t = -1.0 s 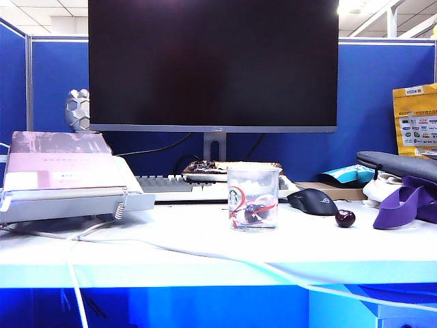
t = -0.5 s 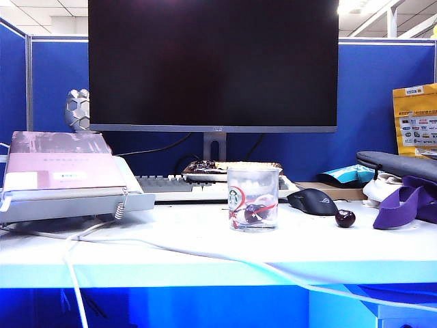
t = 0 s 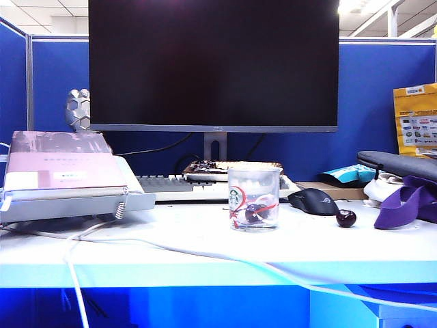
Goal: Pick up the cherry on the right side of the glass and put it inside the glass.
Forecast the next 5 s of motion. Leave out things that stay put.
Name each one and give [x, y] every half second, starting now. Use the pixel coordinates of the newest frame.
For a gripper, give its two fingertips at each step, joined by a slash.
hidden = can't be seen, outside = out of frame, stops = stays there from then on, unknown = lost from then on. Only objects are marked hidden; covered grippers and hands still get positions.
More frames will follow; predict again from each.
dark red cherry: [345, 219] [345, 219] [345, 219] [345, 219] [345, 219] [345, 219] [345, 219] [345, 219] [347, 217] [347, 207] [316, 189]
robot's right gripper: outside outside [333, 56]/[334, 59] [347, 156]/[350, 157] [347, 186]/[350, 186] [339, 201]/[366, 201] [335, 218]/[371, 219] [335, 227]/[370, 227] [339, 226]/[365, 227] [345, 222]/[362, 223] [300, 122]/[314, 126]

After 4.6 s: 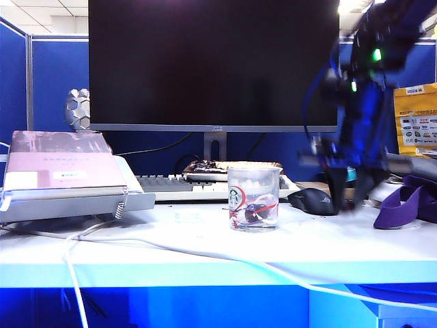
dark red cherry: [347, 206] [312, 187] [276, 168] [255, 172] [248, 202] [246, 213] stops
robot's right gripper: [343, 215]/[360, 215] [291, 118]/[305, 123] [235, 151]/[251, 156] [249, 166]/[272, 170] [255, 105]/[256, 106] outside outside outside outside outside outside

